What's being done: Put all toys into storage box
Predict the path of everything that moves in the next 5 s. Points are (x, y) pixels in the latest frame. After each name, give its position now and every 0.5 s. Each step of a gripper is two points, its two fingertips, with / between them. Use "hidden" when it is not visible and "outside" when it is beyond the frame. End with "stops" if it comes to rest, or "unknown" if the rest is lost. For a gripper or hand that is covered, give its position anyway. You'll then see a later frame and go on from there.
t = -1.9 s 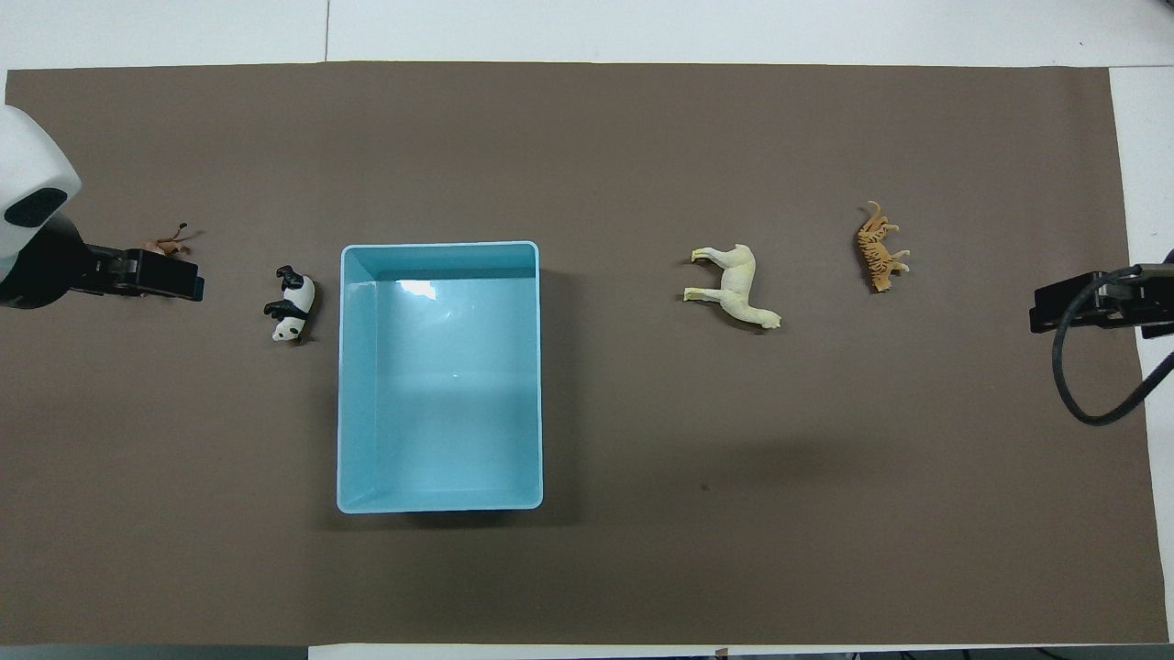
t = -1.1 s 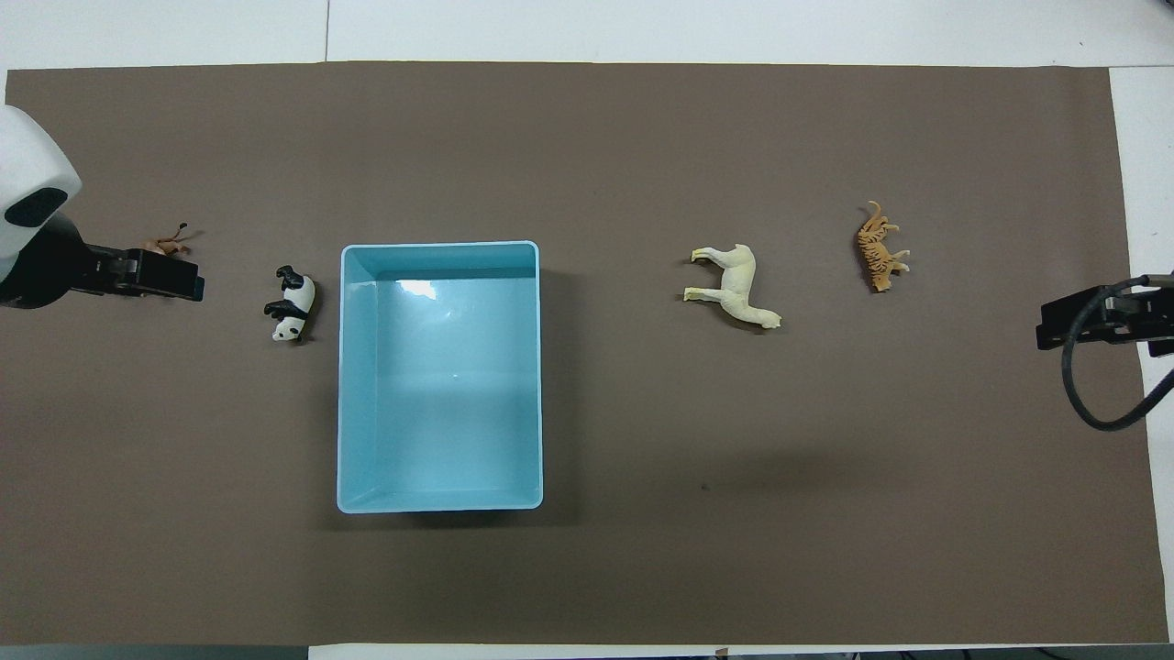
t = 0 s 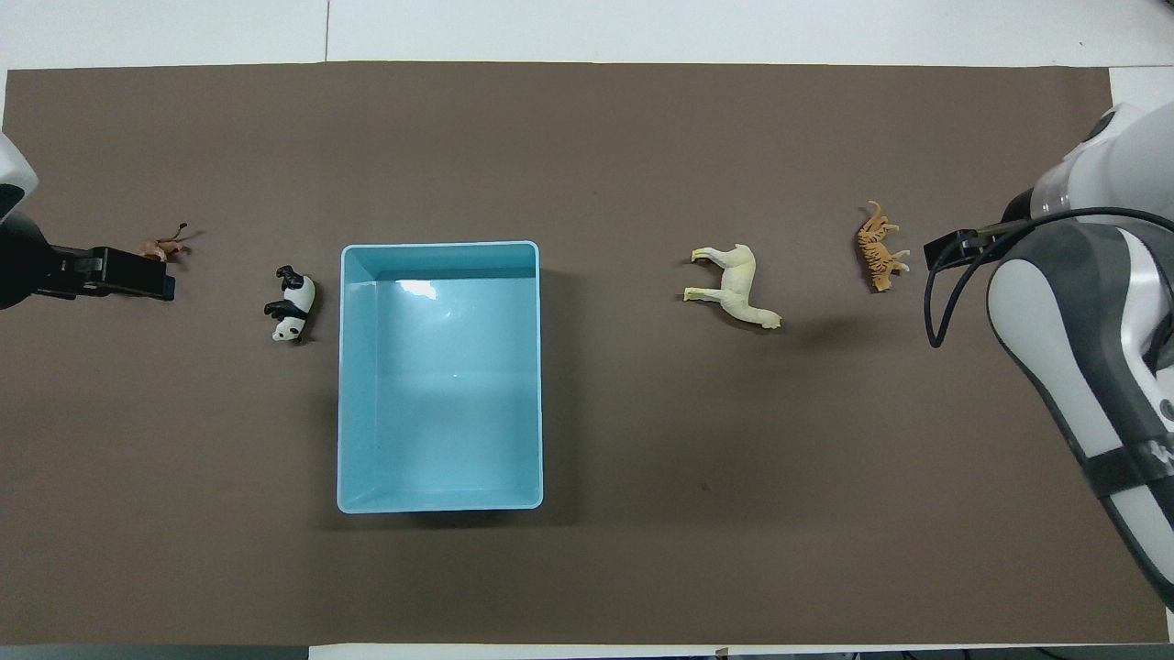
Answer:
toy panda: (290, 304) (290, 304) (290, 304) (290, 304) (292, 304) (286, 304) (293, 301) (315, 286) (381, 313) (465, 372) (464, 370)
orange toy tiger: (880, 249) (880, 249) (880, 249) (880, 249) (883, 248) (890, 242) (904, 235) (957, 212) (992, 204) (902, 245) (663, 321)
robot's left gripper: (162, 284)/(70, 284) (199, 275)/(111, 275) (266, 281)/(196, 283) (297, 303)/(232, 303) (305, 307)/(241, 306) (316, 313)/(253, 313) (304, 317)/(267, 317) (282, 280)/(242, 286) (420, 322)/(376, 335) (343, 302)/(267, 318) (155, 246)/(76, 254)
robot's right gripper: (1013, 247)/(934, 260) (959, 232)/(888, 248) (930, 234)/(868, 256) (920, 241)/(860, 263) (910, 250)/(858, 268) (884, 257)/(874, 260) (887, 251)/(877, 254) (924, 225)/(912, 228) (995, 224)/(980, 227) (892, 260)/(876, 261) (613, 353)/(597, 352)

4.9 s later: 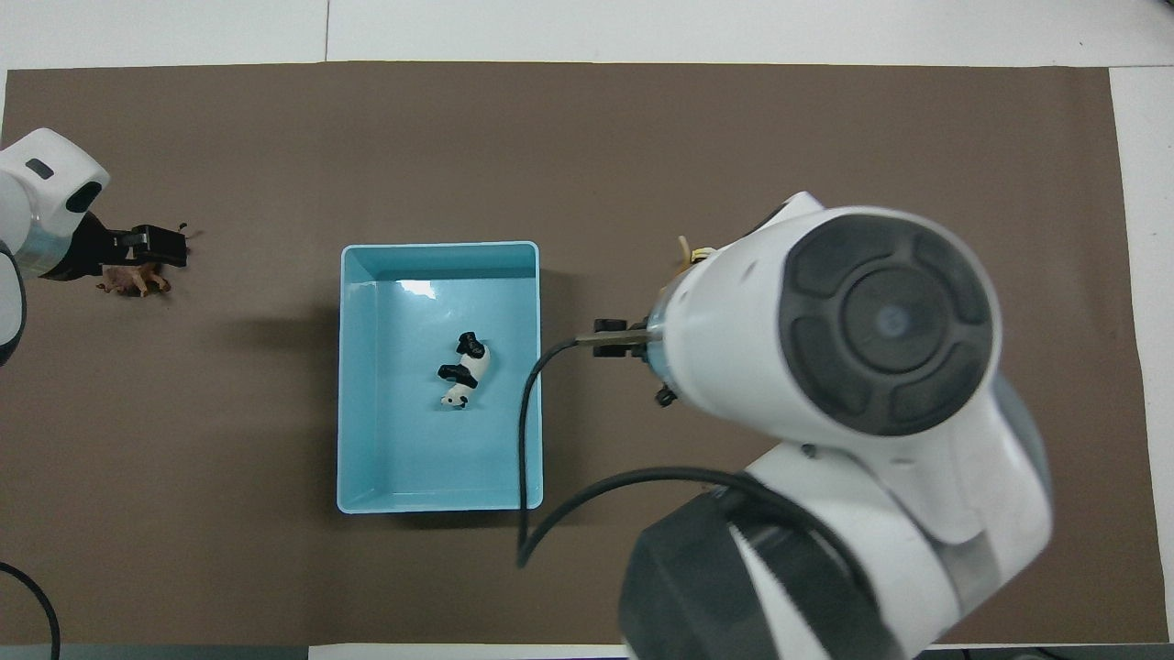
orange toy tiger: (699, 319) (531, 330) hidden hidden (499, 391) stops
brown toy lion: (145, 268) (145, 268) (145, 268) (146, 268) (151, 269) (163, 266) (213, 270) (332, 316) (434, 362) (420, 359) (420, 360)
cream toy horse: (732, 288) (732, 288) (732, 288) (732, 288) (732, 288) (732, 288) (732, 288) (736, 286) (715, 274) (594, 284) (446, 338)
robot's left gripper: (182, 255)/(103, 264) (106, 244)/(29, 250) (162, 264)/(94, 259) (172, 263)/(105, 257) (176, 266)/(115, 260) (172, 255)/(149, 255) (196, 238)/(172, 245) (381, 312)/(358, 325) (385, 298)/(320, 341) (211, 312)/(122, 327) (199, 349)/(108, 351)
robot's right gripper: (673, 338)/(657, 338) (466, 352)/(452, 351) (453, 355)/(431, 351) (523, 339)/(448, 320) (691, 261)/(617, 260) (760, 250)/(693, 251) (775, 261)/(711, 266) (770, 268)/(715, 279) (755, 267)/(726, 272) (552, 281)/(518, 275) (474, 343)/(435, 333)

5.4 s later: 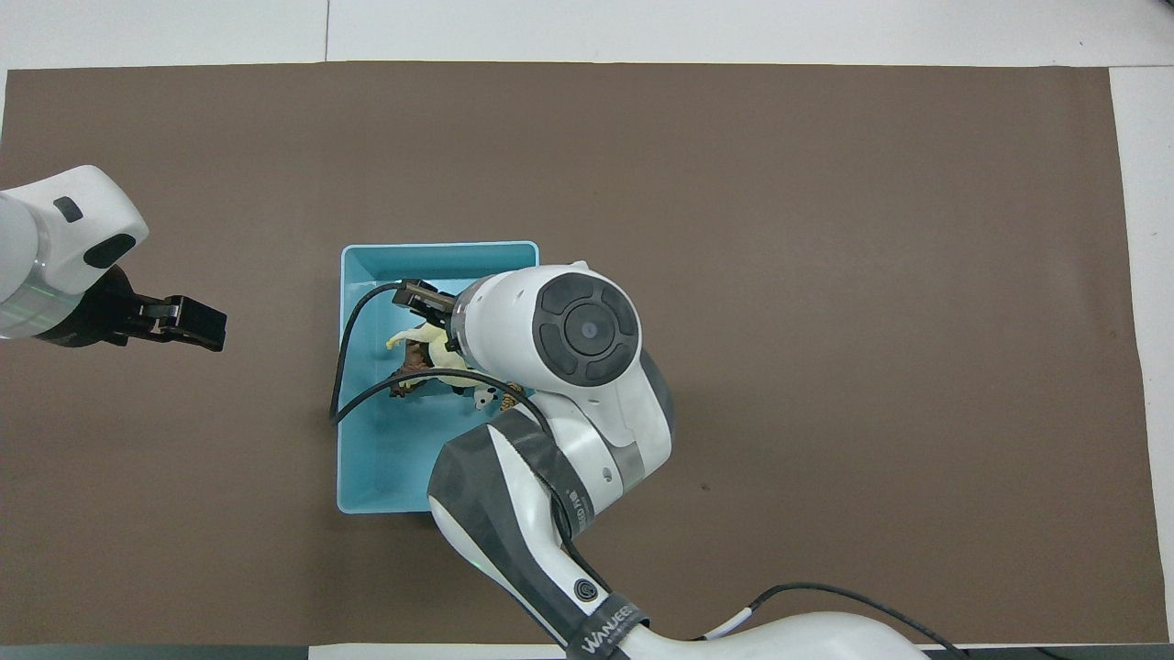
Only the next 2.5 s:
robot's left gripper: (212, 336)/(122, 332) (216, 331)/(128, 326) (213, 330)/(124, 325) (219, 320)/(130, 314) (211, 302)/(117, 292) (212, 304)/(119, 294)
robot's right gripper: (492, 337)/(423, 304) (743, 201)/(664, 183) (972, 183)/(892, 179) (1154, 253)/(1056, 254) outside/(1071, 274) (1166, 273)/(1060, 280)

